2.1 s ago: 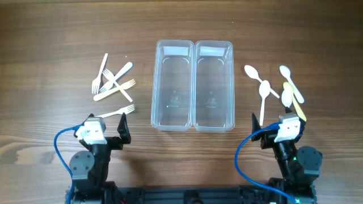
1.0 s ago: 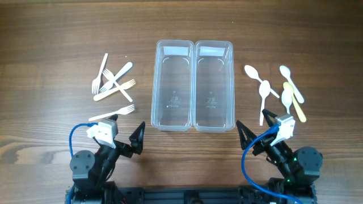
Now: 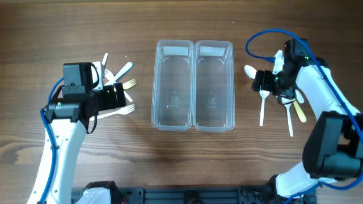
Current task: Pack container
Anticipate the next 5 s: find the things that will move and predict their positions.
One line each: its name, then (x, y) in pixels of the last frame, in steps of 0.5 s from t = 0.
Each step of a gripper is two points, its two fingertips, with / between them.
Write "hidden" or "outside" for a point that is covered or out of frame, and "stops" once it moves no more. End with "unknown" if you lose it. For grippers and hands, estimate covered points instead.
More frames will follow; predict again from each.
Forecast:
white plastic spoon: (264, 101) (264, 101) (248, 99) (220, 95) (209, 93) stops
white plastic spoon: (289, 111) (289, 111) (289, 111) (289, 111) (289, 111) (289, 111) (289, 111) (282, 99) (250, 67) (202, 95) (202, 95)
robot's right gripper: (254, 88)/(276, 93) (257, 98)/(267, 101) (261, 99)/(262, 99) (215, 77)/(216, 78) (258, 64)/(279, 65) (288, 88)/(307, 92) (282, 106)/(290, 109) (285, 110)/(285, 110) (240, 61)/(240, 61) (229, 61)/(245, 59) (265, 72)/(278, 71)

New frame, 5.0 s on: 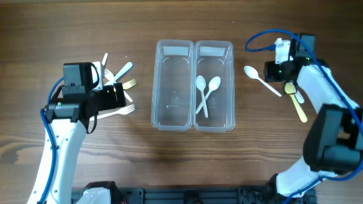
white plastic spoon: (261, 80) (259, 81) (250, 70) (229, 64) (211, 86) (211, 86) (211, 86) (211, 86) (212, 88) stops
yellow plastic spoon: (295, 101) (295, 101) (295, 101) (295, 101) hidden hidden (294, 103) (289, 101) (252, 97) (211, 93) (200, 92)
thick-handled white spoon: (292, 83) (292, 83) hidden (292, 83) hidden hidden (294, 83) hidden hidden hidden (324, 86)
robot's right gripper: (265, 72)/(278, 71) (258, 83)/(264, 81) (258, 87)/(258, 87) (208, 74)/(208, 74) (267, 45)/(279, 47) (300, 91)/(312, 94) (291, 105)/(300, 107) (292, 105)/(294, 106) (235, 64)/(237, 63) (246, 50)/(263, 49) (317, 76)/(334, 80)

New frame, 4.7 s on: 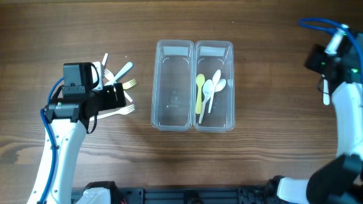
thick-handled white spoon: (326, 85) (324, 86) (322, 88) (255, 75) (206, 78) (206, 84) stops
white plastic fork: (114, 113) (114, 113) (114, 113) (114, 113) (114, 113) (114, 113) (114, 113) (114, 113) (114, 113) (144, 76) (166, 92)
robot's left gripper: (93, 98)/(122, 94) (93, 98)/(122, 94) (93, 98)/(122, 94) (93, 98)/(122, 94) (93, 98)/(122, 94) (105, 93)/(132, 89) (119, 110)/(132, 116) (110, 106)/(115, 117) (117, 112)/(117, 113) (149, 74)/(149, 75) (166, 83)/(192, 85)
robot's right gripper: (312, 53)/(329, 59) (321, 87)/(336, 92) (314, 98)/(318, 100) (256, 59)/(261, 59) (202, 85)/(219, 80) (284, 61)/(310, 73) (273, 61)/(296, 73) (275, 55)/(298, 68) (275, 56)/(298, 68) (274, 60)/(297, 73) (273, 65)/(295, 79)

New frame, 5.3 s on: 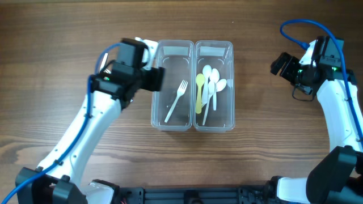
light blue plastic fork: hidden (116, 78) (116, 78) (116, 78) (116, 78) (117, 78) (124, 72) (151, 76) (176, 105) (166, 105) (166, 105)
robot's left gripper: (145, 70)/(167, 75) (118, 66)/(128, 77) (104, 60)/(120, 70) (108, 56)/(133, 65) (111, 57)/(125, 70) (120, 70)/(128, 80) (122, 77)/(122, 78) (172, 64)/(173, 65) (149, 71)/(177, 67) (119, 85)/(128, 94) (110, 86)/(118, 96)

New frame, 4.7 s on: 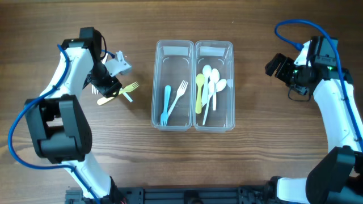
yellow plastic fork: (119, 93) (119, 94) (121, 89) (145, 85) (181, 87) (187, 87) stops
white plastic fork: (117, 84) (117, 84) (117, 84) (117, 84) (117, 84) hidden (117, 84) (117, 84) (120, 77) (150, 78) (171, 91)
robot's left gripper: (107, 85)/(117, 96) (114, 91)/(119, 97) (117, 96)/(118, 96) (138, 75)/(139, 75) (165, 80)/(184, 81) (107, 85)/(124, 66) (113, 90)/(122, 78) (113, 87)/(122, 79) (117, 89)/(117, 89) (156, 65)/(156, 65) (159, 78)/(176, 83)

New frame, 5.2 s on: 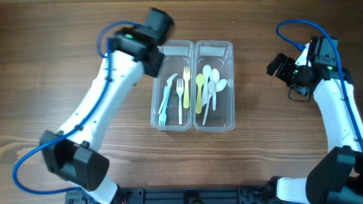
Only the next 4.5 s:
white plastic fork: (99, 75) (99, 75) (99, 75) (107, 71) (142, 71) (178, 91) (175, 95) (174, 95) (171, 95) (171, 95)
robot's left gripper: (130, 58)/(149, 66) (88, 68)/(103, 70) (97, 77)/(108, 80) (102, 80)/(102, 80) (165, 68)/(165, 68) (175, 91)/(181, 91) (148, 74)/(175, 72) (75, 79)/(106, 67) (69, 84)/(99, 69) (47, 78)/(85, 69)
robot's right gripper: (269, 67)/(291, 81) (269, 64)/(292, 79) (269, 64)/(292, 79) (269, 66)/(291, 80) (269, 66)/(291, 80) (269, 67)/(291, 82) (261, 67)/(281, 75) (245, 72)/(245, 72) (228, 71)/(228, 71) (293, 33)/(293, 33)

